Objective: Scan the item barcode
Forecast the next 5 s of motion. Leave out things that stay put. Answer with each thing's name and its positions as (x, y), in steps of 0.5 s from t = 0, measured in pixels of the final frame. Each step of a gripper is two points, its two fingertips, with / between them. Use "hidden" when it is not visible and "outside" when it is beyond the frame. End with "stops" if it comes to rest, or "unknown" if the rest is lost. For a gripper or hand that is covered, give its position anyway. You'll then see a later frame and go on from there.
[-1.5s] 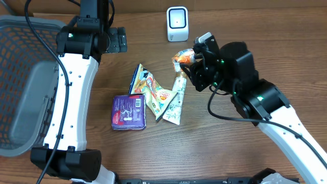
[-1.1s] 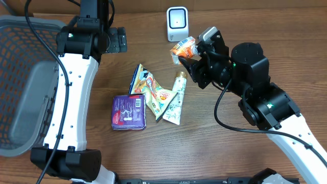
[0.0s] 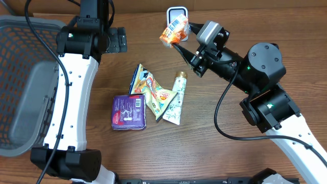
small orange packet: (174, 31) (174, 30) (174, 29) (173, 27) (170, 22) (184, 2) (172, 4) (174, 8) (176, 13) (177, 18) (178, 15)
robot's right gripper: (173, 40)/(184, 24) (173, 37)/(185, 19) (172, 38)/(184, 21) (173, 37)/(184, 20) (167, 28)/(178, 22) (183, 1)/(186, 8) outside/(172, 5) outside/(179, 6) (181, 8)/(177, 17) (178, 13)/(174, 23) (178, 12)/(175, 20)

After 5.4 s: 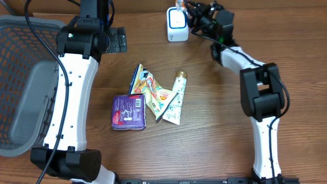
white tube with gold cap: (176, 100) (176, 100) (176, 100) (176, 100) (176, 100) (176, 100) (176, 100) (176, 99) (177, 98) (178, 97) (173, 90)
yellow snack bag: (151, 91) (151, 91) (151, 91) (151, 91) (151, 91) (151, 91) (151, 91) (151, 91) (151, 91) (151, 91) (141, 83)
robot's right gripper: (185, 1)/(184, 6) (234, 26)/(238, 29) outside outside (230, 57)/(250, 69) (172, 76)/(193, 79) (171, 74)/(192, 77) (171, 76)/(187, 77) (176, 71)/(185, 71) (176, 70)/(185, 71) (180, 58)/(190, 58)

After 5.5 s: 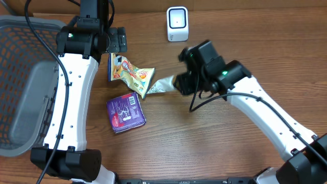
white tube with gold cap: (169, 84) (179, 98) (184, 105) (184, 106) (186, 105) (192, 96) (196, 90) (196, 91) stops
robot's right gripper: (177, 86)/(186, 83) (193, 107)/(201, 102) (196, 116)/(209, 108) (171, 113)/(171, 113) (173, 114)/(173, 114) (193, 107)/(193, 107) (191, 106)/(191, 106) (192, 85)/(192, 85) (194, 90)/(194, 90) (191, 90)/(191, 90) (192, 89)/(201, 87)

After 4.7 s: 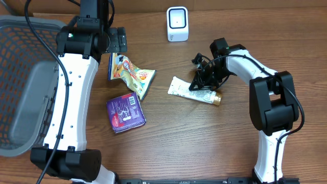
white tube with gold cap: (194, 91) (194, 91) (194, 91) (195, 95) (198, 102) (200, 101) (200, 101) (200, 101) (198, 102) (195, 103) (195, 105)
robot's right gripper: (191, 90)/(191, 90) (193, 81)/(201, 79) (192, 65)/(192, 65) (183, 87)/(183, 87) (171, 111)/(172, 111) (170, 101)/(190, 93) (210, 86)/(223, 86) (205, 94)/(217, 94) (198, 99)/(208, 99) (195, 103)/(197, 103) (195, 106)/(196, 106)

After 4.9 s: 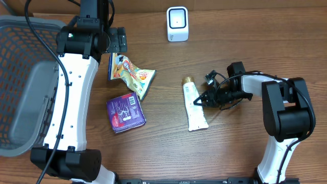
white tube with gold cap: (194, 105) (198, 105) (197, 89) (194, 53) (197, 29) (198, 10) (189, 26) (204, 33) (269, 66) (322, 97) (326, 112)
robot's right gripper: (195, 105)/(196, 105) (198, 102)/(198, 102) (198, 87)/(198, 87) (195, 50)/(195, 50) (201, 19)/(201, 19) (202, 18)/(202, 18) (189, 31)/(189, 31) (198, 27)/(198, 27) (270, 54)/(270, 54) outside (292, 31)/(316, 44)

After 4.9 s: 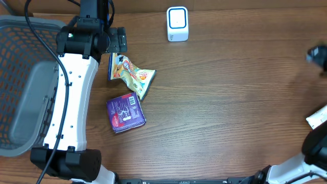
yellow snack bag: (131, 75) (131, 75) (131, 75) (130, 75) (129, 77) (177, 71) (229, 58) (206, 92) (183, 118) (180, 122) (180, 122)
robot's left gripper: (88, 42)/(119, 40) (88, 42)/(119, 40) (88, 44)/(119, 42) (81, 49)/(112, 48) (80, 55)/(111, 54) (80, 54)/(111, 52) (81, 49)/(111, 44) (81, 49)/(111, 43) (81, 49)/(111, 44) (81, 51)/(111, 46) (82, 53)/(112, 48)
robot's right gripper: (309, 46)/outside (195, 68)/(210, 72) (158, 81)/(170, 86) (140, 82)/(153, 89) (144, 79)/(144, 79) (197, 66)/(197, 66) (233, 54)/(233, 54) (206, 93)/(206, 92) (175, 150)/(179, 130) (158, 153)/(177, 135) (192, 98)/(217, 102)

